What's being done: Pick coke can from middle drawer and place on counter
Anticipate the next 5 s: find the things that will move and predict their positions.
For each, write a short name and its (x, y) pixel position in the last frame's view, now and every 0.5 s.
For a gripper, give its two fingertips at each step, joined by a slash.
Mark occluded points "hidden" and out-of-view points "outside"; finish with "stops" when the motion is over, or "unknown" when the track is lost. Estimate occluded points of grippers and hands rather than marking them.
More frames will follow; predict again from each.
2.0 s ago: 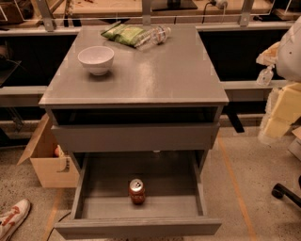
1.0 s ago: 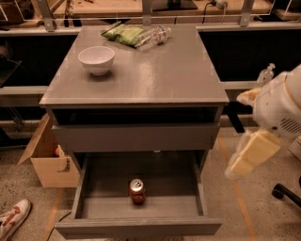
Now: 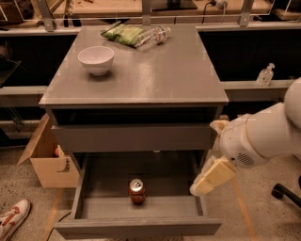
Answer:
robot gripper with yellow fingers: (193, 191)/(212, 125) (170, 199)/(195, 142) (147, 205)/(177, 158) (141, 205)/(171, 159) (136, 207)/(166, 163) (135, 209)/(163, 168) (134, 209)/(160, 171) (133, 210)/(157, 173) (133, 208)/(155, 173) (128, 208)/(152, 173) (127, 206)/(146, 176)

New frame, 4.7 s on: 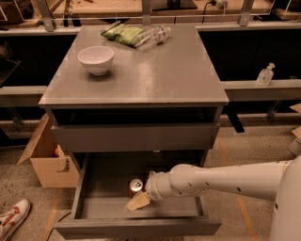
red coke can: (137, 192) (137, 192) (135, 193) (135, 193) (144, 188) (153, 182) (162, 175) (173, 169) (180, 169) (182, 165) (183, 147)
robot gripper with yellow fingers: (127, 208)/(150, 173) (126, 205)/(144, 177) (125, 201)/(139, 181) (128, 196)/(139, 181) (136, 191)/(147, 176) (145, 186)/(156, 171) (153, 181)/(167, 165) (164, 176)/(180, 160) (170, 175)/(188, 159) (172, 171)/(190, 155) (173, 154)/(190, 138)

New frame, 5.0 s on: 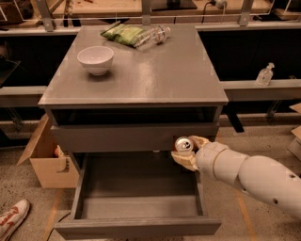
red coke can: (183, 147) (187, 131) (190, 117) (193, 111) (193, 101) (193, 89) (192, 77) (184, 70) (181, 68) (179, 67) (177, 67)
robot gripper with yellow fingers: (173, 154)/(190, 138) (176, 138)/(194, 120) (178, 124)/(198, 104) (180, 119)/(200, 99) (181, 109)/(200, 88) (181, 97)/(200, 75) (181, 85)/(199, 62) (174, 75)/(191, 54) (171, 71)/(186, 52) (169, 68)/(183, 50) (167, 66)/(181, 49)

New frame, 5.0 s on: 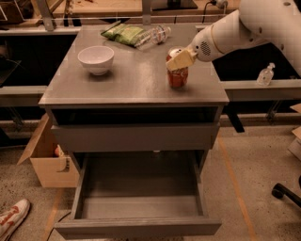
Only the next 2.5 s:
robot gripper with yellow fingers: (167, 66)/(181, 49) (167, 66)/(180, 49) (166, 67)/(181, 50) (165, 69)/(182, 50) (164, 72)/(184, 51) (170, 72)/(196, 47)

